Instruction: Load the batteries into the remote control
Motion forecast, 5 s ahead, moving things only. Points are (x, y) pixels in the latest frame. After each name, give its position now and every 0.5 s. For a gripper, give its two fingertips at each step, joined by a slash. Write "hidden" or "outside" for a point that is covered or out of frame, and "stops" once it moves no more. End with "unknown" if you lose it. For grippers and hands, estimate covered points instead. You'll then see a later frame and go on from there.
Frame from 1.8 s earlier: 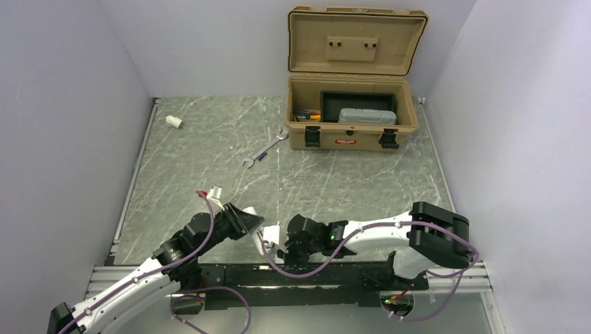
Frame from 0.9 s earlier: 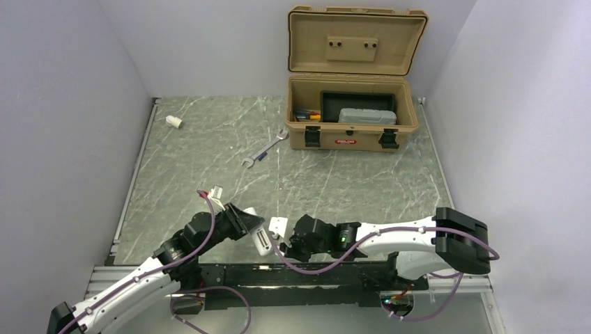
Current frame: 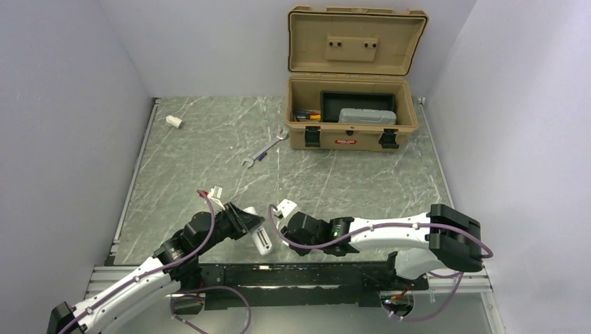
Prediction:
white battery cover: hidden (285, 248) (284, 260) (283, 269) (283, 269) (282, 274) hidden hidden hidden hidden hidden
robot's right gripper: (291, 245)/(295, 241) (291, 251)/(294, 247) (284, 269)/(293, 257) (286, 268)/(293, 259) (287, 272)/(293, 264) (282, 269)/(282, 268) (289, 266)/(290, 266) (305, 235)/(305, 235) (321, 225)/(321, 225) (319, 227)/(319, 227) (304, 232)/(315, 226)

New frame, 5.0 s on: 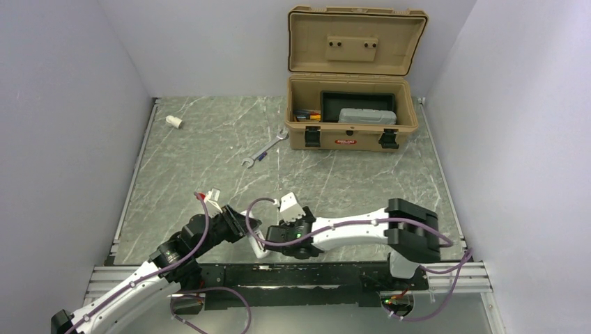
white remote control: (255, 234) (255, 234) (256, 234) (256, 234) (258, 232) (258, 229) (260, 223) (263, 218) (263, 216) (259, 215) (258, 216)
green battery: hidden hidden hidden hidden (317, 213) (296, 238) (298, 258) (277, 237) (276, 222) (270, 222) (266, 221)
robot's left gripper: (256, 223)/(259, 221) (256, 223)/(259, 221) (256, 224)/(259, 222) (256, 223)/(260, 221) (258, 221)/(261, 219) (259, 217)/(262, 216) (264, 211)/(266, 211) (268, 205)/(269, 206) (268, 204)/(269, 205) (262, 202)/(264, 202) (260, 204)/(262, 203)
robot's right gripper: (303, 232)/(315, 225) (327, 225)/(338, 223) (325, 228)/(332, 226) (326, 228)/(328, 228) (319, 217)/(321, 216) (298, 240)/(298, 238) (300, 260)/(300, 258) (280, 240)/(280, 238) (277, 225)/(278, 223) (272, 226)/(274, 225) (268, 223)/(269, 221)

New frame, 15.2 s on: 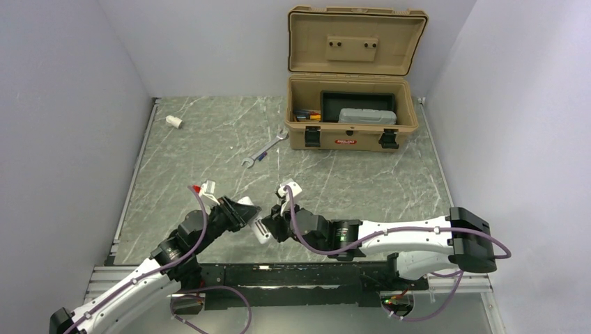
white remote control: (255, 220) (257, 220) (258, 220) (259, 221) (259, 221) (259, 221) (259, 221) (260, 221) (262, 221) (267, 225) (273, 231)
green battery: (263, 227) hidden hidden hidden hidden hidden hidden hidden hidden (273, 233) (279, 239)
robot's left gripper: (256, 208)/(259, 207) (259, 208)/(262, 206) (260, 209)/(262, 207) (261, 209)/(264, 207) (261, 209)/(263, 208) (261, 209)/(264, 208) (261, 209)/(264, 207) (262, 209)/(264, 208) (263, 209)/(265, 208) (271, 213)/(273, 212) (282, 218)/(284, 218)
robot's right gripper: (263, 219)/(264, 218) (256, 217)/(257, 216) (258, 218)/(260, 216) (260, 219)/(261, 218) (263, 221)/(264, 220) (262, 222)/(266, 219) (262, 223)/(268, 218) (261, 225)/(270, 217) (263, 222)/(276, 210) (280, 235)/(285, 218) (283, 269)/(280, 254)

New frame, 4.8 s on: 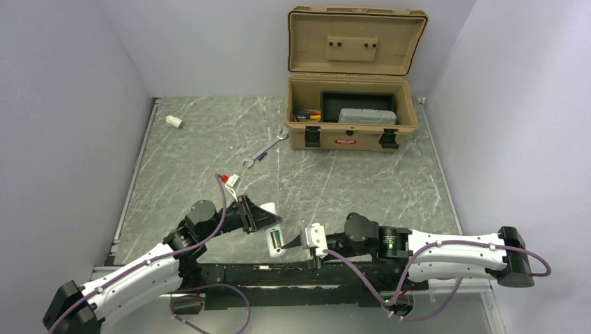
white remote control: (272, 230) (276, 233) (277, 235) (277, 235) (277, 236) (277, 237) stops
green battery: (278, 238) (281, 242) (281, 244) (282, 245) (282, 245) (282, 246) (281, 248) stops
robot's left gripper: (279, 218)/(281, 218) (285, 222)/(286, 222) (286, 224)/(287, 224) (286, 224)/(287, 224) (286, 224)/(288, 225) (286, 225)/(288, 225) stops
robot's right gripper: (283, 265)/(281, 249) (284, 267)/(280, 251) (282, 251)/(281, 238) (282, 247)/(281, 236) (281, 247)/(280, 239) (280, 246)/(279, 240) (279, 246)/(279, 242) stops

